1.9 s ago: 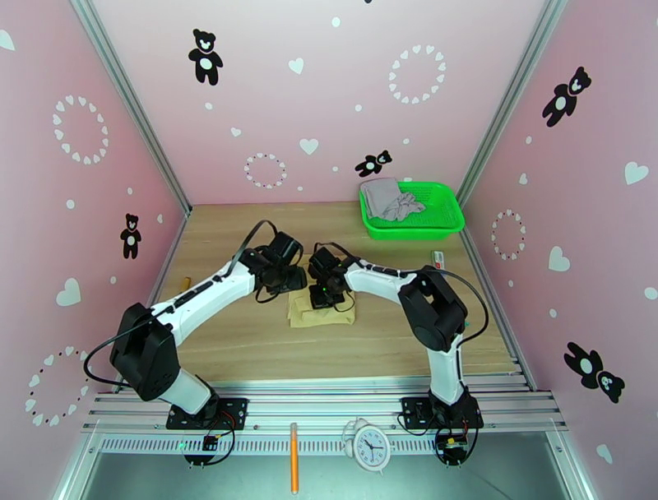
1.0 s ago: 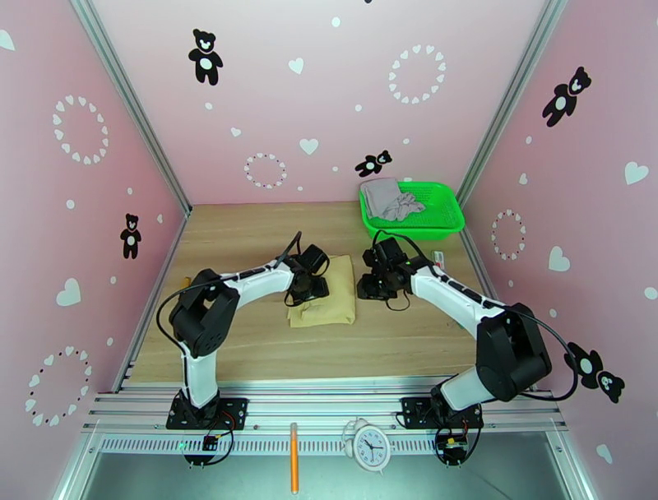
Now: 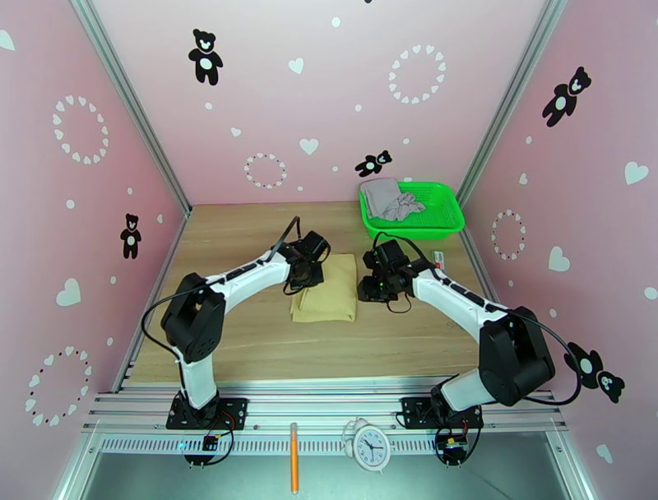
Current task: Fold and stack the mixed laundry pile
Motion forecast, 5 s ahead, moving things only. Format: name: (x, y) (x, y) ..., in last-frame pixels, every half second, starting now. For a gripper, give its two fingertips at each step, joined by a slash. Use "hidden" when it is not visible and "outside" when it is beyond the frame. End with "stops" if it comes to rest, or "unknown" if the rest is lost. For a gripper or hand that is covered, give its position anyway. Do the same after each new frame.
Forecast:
folded yellow cloth: (324, 288) (314, 291) (310, 295) (308, 297) (309, 297) (310, 295) (312, 294) (314, 293) (308, 284) (301, 272) (297, 264)
left gripper: (315, 284)/(311, 286) (305, 293)/(301, 295) (299, 303)/(295, 305) (292, 311)/(288, 313) (307, 282)/(292, 290) (333, 312)/(318, 324) (341, 315)/(327, 329) (360, 322)/(347, 334) (338, 308)/(322, 321) (303, 288)/(285, 302) (290, 272)/(268, 286)
right gripper: (360, 289)/(362, 299) (345, 294)/(347, 303) (337, 300)/(340, 308) (330, 302)/(334, 311) (343, 275)/(347, 286) (351, 283)/(354, 294) (354, 289)/(357, 299) (374, 285)/(376, 295) (379, 285)/(381, 296) stops

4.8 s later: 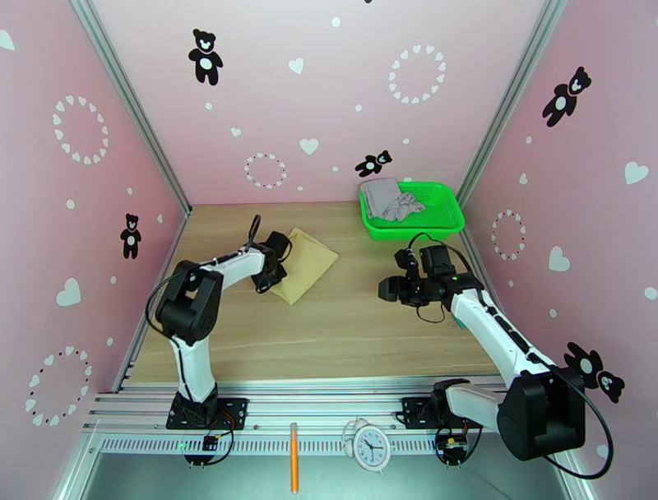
folded yellow cloth: (296, 265) (298, 261) (300, 257) (297, 254) (276, 248) (267, 240) (267, 240) (267, 237) (267, 232) (267, 227) (267, 226)
left gripper: (283, 276)/(262, 291) (300, 265)/(278, 278) (317, 255)/(293, 265) (316, 258)/(287, 269) (291, 253)/(263, 260) (280, 233)/(258, 237) (274, 249)/(252, 258) (271, 264)/(249, 275) (263, 252)/(241, 263) (255, 239)/(234, 250) (253, 237)/(233, 247)
right gripper: (379, 288)/(382, 298) (379, 289)/(382, 300) (379, 291)/(382, 301) (379, 291)/(382, 301) (378, 291)/(381, 301) (376, 289)/(379, 299) (376, 290)/(379, 300) (378, 272)/(381, 282) (382, 242)/(385, 252) (385, 212)/(388, 221) (382, 209)/(388, 218)

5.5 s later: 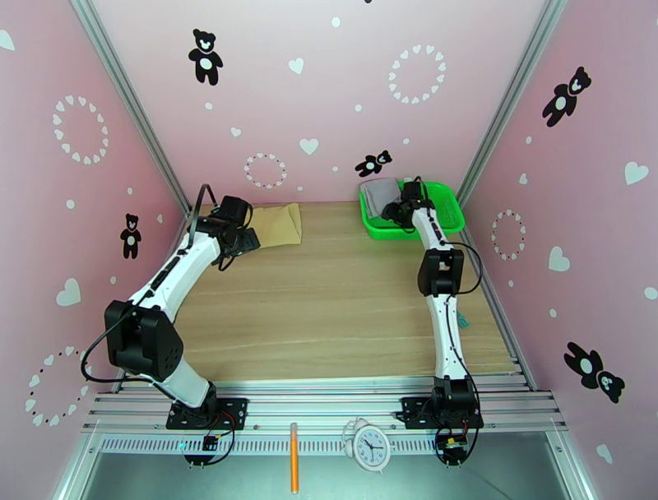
grey cloth: (390, 201) (389, 200) (389, 189) (399, 165) (380, 215) (339, 289) (342, 295) (343, 297) (344, 298) (336, 286) (321, 266)
left gripper: (257, 244)/(236, 254) (259, 248)/(239, 258) (257, 250)/(236, 259) (249, 242)/(230, 252) (240, 244)/(222, 255) (234, 253)/(218, 264) (280, 274)/(266, 284) (309, 278)/(294, 290) (306, 282)/(298, 289) (292, 267)/(287, 271) (272, 239)/(268, 242)
right gripper: (382, 212)/(392, 221) (389, 212)/(393, 217) (393, 186)/(395, 191) (405, 120)/(406, 125) (386, 156)/(387, 162) (357, 278)/(360, 287) (348, 282)/(353, 293) (336, 291)/(343, 301) (331, 291)/(337, 298) (341, 273)/(345, 279) (358, 242)/(360, 247)

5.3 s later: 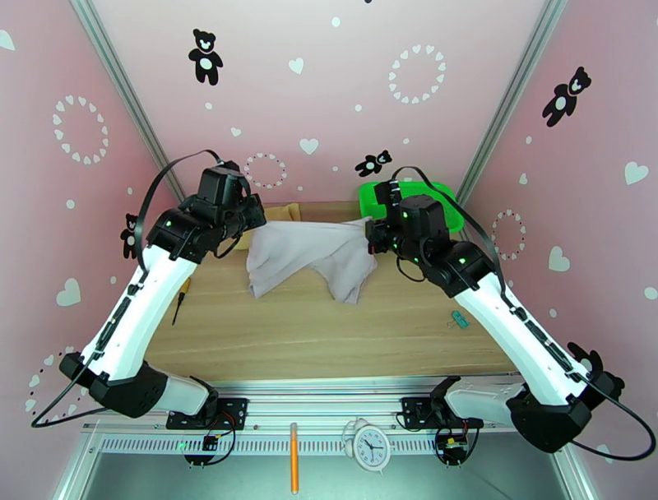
grey cloth: (313, 254) (313, 262) (297, 217) (295, 253) (294, 288) (293, 302) (293, 302) (293, 301) (292, 292) (288, 269) (294, 258)
left gripper: (260, 222)/(256, 225) (252, 223)/(248, 226) (244, 185)/(240, 188) (250, 237)/(242, 244) (256, 290)/(245, 299) (256, 293)/(241, 303) (260, 274)/(242, 284) (264, 267)/(246, 277) (255, 254)/(246, 260) (240, 231)/(235, 234) (227, 227)/(223, 231)
right gripper: (368, 223)/(369, 228) (365, 212)/(366, 217) (351, 178)/(352, 183) (352, 220)/(354, 228) (353, 261)/(357, 273) (337, 268)/(342, 280) (318, 257)/(323, 268) (312, 256)/(318, 266) (318, 251)/(322, 258) (328, 234)/(330, 239) (349, 227)/(351, 232)

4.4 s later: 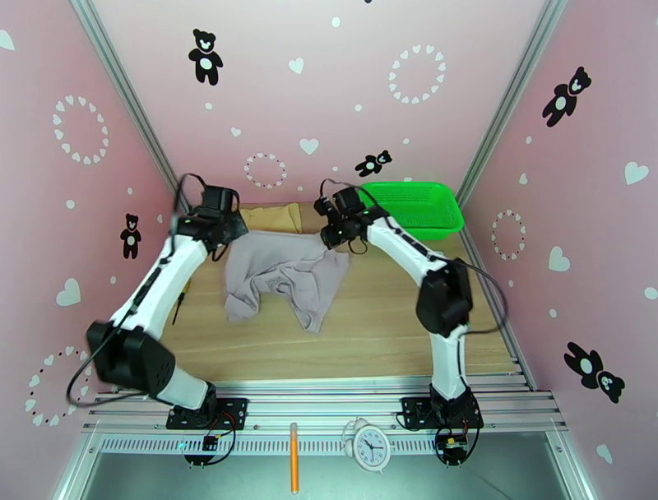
grey cloth: (287, 274) (291, 252) (307, 282) (308, 290) (308, 297) stops
left gripper: (243, 231)/(239, 235) (227, 227)/(223, 231) (224, 227)/(221, 231) (240, 235)/(230, 239) (257, 244)/(240, 246) (264, 288)/(241, 298) (264, 333)/(236, 353) (262, 340)/(234, 362) (258, 343)/(237, 361) (251, 344)/(242, 353) (243, 341)/(239, 345)
right gripper: (324, 236)/(327, 241) (342, 227)/(344, 232) (377, 223)/(379, 228) (363, 233)/(367, 240) (349, 242)/(355, 252) (357, 281)/(370, 296) (371, 315)/(390, 339) (370, 314)/(390, 345) (367, 318)/(387, 347) (368, 324)/(378, 338) (383, 323)/(388, 328)

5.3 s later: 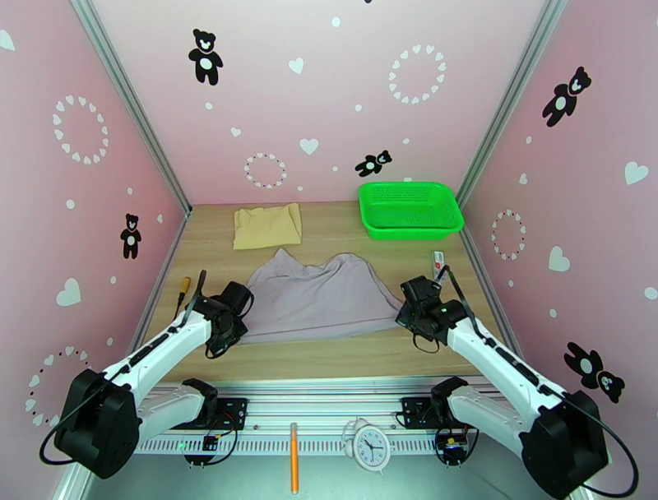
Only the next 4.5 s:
left gripper: (239, 337)/(234, 342) (250, 336)/(214, 363) (272, 275)/(238, 292) (288, 245)/(264, 254) (284, 247)/(265, 254) (271, 249)/(259, 254) (259, 251)/(253, 253) (259, 254)/(248, 258) (263, 258)/(244, 265) (264, 258)/(243, 266)
right gripper: (398, 318)/(401, 323) (397, 325)/(411, 338) (371, 281)/(380, 291) (356, 256)/(363, 266) (355, 256)/(360, 264) (355, 260)/(359, 266) (355, 264)/(358, 269) (352, 278)/(355, 284) (348, 295)/(352, 302) (351, 279)/(356, 289)

